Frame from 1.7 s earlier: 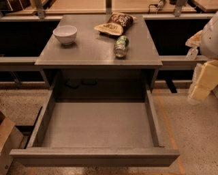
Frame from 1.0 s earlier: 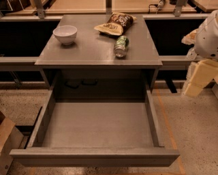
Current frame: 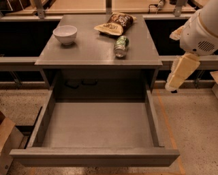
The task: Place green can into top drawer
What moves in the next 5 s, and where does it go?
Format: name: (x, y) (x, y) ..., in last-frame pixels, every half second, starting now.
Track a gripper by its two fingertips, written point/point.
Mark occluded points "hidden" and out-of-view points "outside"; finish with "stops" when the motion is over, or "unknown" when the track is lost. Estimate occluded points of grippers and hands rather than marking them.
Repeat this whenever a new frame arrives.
white gripper with yellow fingers: (169, 89)/(169, 82) (155, 77)/(155, 71) (141, 66)/(141, 60) (131, 60)/(131, 55) (128, 64)/(128, 58) (117, 63)/(119, 57) (110, 60)/(114, 54) (106, 58)/(113, 51) (105, 55)/(119, 45) (104, 53)/(120, 42) (105, 51)/(119, 41)

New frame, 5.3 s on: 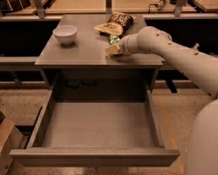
green can: (114, 45) (114, 43) (115, 44) (119, 50) (126, 63) (125, 70) (124, 83) (123, 100) (122, 113) (121, 124) (121, 126)
white gripper with yellow fingers: (106, 51)/(118, 41) (106, 48)/(116, 40) (109, 48)/(118, 41) (114, 54)/(121, 46) (122, 66)/(128, 59) (121, 74)/(128, 66) (121, 87)/(127, 80) (119, 104)/(125, 96) (118, 116)/(124, 109) (117, 127)/(123, 120) (117, 131)/(123, 123)

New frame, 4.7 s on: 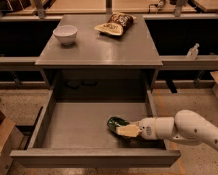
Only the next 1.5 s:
green can: (120, 127) (122, 126) (119, 131) (117, 137)
white gripper with yellow fingers: (117, 131)/(123, 123) (117, 131)/(124, 122) (116, 132)/(126, 122) (115, 134)/(127, 122)

